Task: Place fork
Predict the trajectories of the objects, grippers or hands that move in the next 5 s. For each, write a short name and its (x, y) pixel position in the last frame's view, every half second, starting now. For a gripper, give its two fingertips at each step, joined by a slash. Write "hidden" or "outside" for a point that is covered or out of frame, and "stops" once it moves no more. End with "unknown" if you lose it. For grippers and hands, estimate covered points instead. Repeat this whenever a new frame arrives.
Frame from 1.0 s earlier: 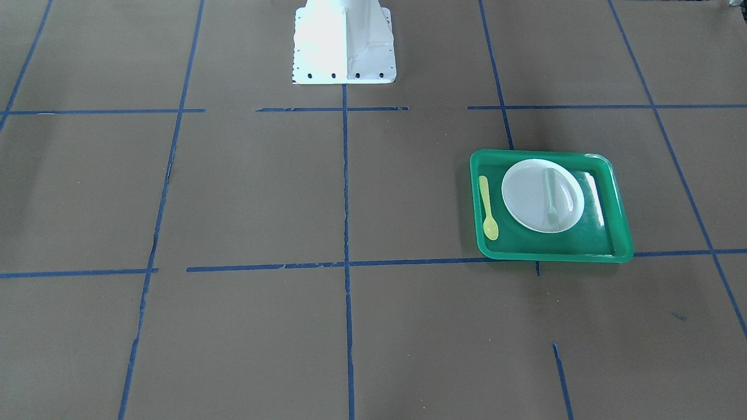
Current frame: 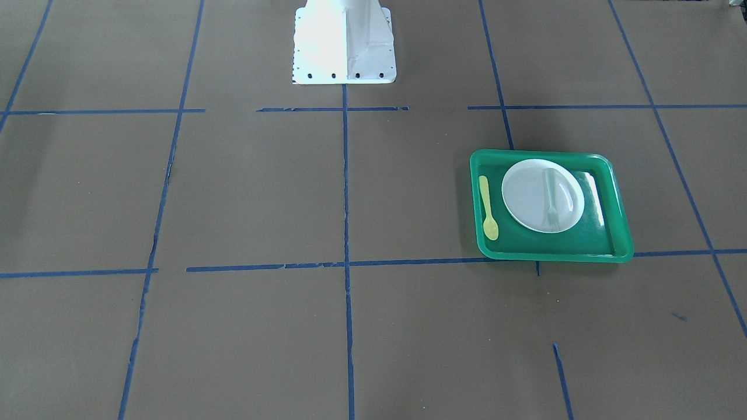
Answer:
pale green plastic fork: (552, 198) (552, 198) (552, 198) (552, 198) (552, 198) (552, 198) (553, 198) (559, 195) (565, 192) (572, 192) (581, 196)
robot's left gripper: outside (677, 177)/(633, 171) (606, 189)/(566, 187) (577, 200)/(540, 198) (567, 206)/(538, 204) (566, 206)/(537, 205) (564, 207)/(538, 205) (552, 206)/(546, 206) (554, 199)/(548, 198) (576, 200)/(570, 200) (601, 203)/(594, 203)

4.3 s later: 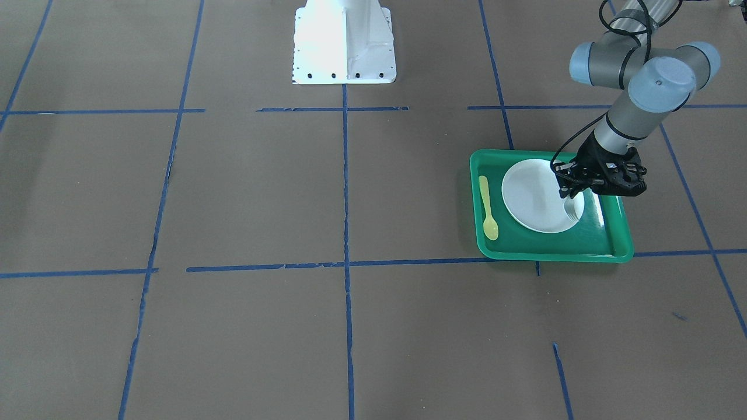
pale green plastic fork: (570, 190) (578, 195) (586, 200) (594, 204) stops
robot's left gripper: (567, 198)/(561, 198) (597, 203)/(591, 203) (604, 204)/(596, 204) (625, 204)/(590, 203) (693, 202)/(646, 195) outside outside outside stops

